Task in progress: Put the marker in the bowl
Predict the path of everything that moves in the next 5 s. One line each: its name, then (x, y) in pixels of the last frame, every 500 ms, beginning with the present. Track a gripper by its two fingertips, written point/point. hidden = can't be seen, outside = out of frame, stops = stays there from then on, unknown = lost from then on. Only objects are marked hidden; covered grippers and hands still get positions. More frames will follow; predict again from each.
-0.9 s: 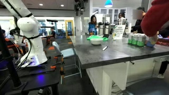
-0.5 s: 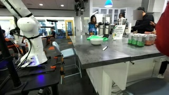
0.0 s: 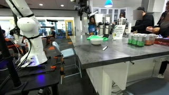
black and white marker: (105, 48) (105, 48) (105, 48) (105, 48) (105, 48) (105, 48) (105, 45) (102, 37) (98, 33) (96, 35) hidden
gripper: (88, 19)/(81, 20) (98, 29)/(90, 30) (101, 39)/(93, 39) (105, 44)/(97, 44) (108, 47)/(101, 47) (106, 50)/(103, 49) (106, 48)/(104, 48) (102, 38)/(100, 38) (97, 34)/(96, 34) (96, 37)/(95, 37) (98, 36)/(95, 36)

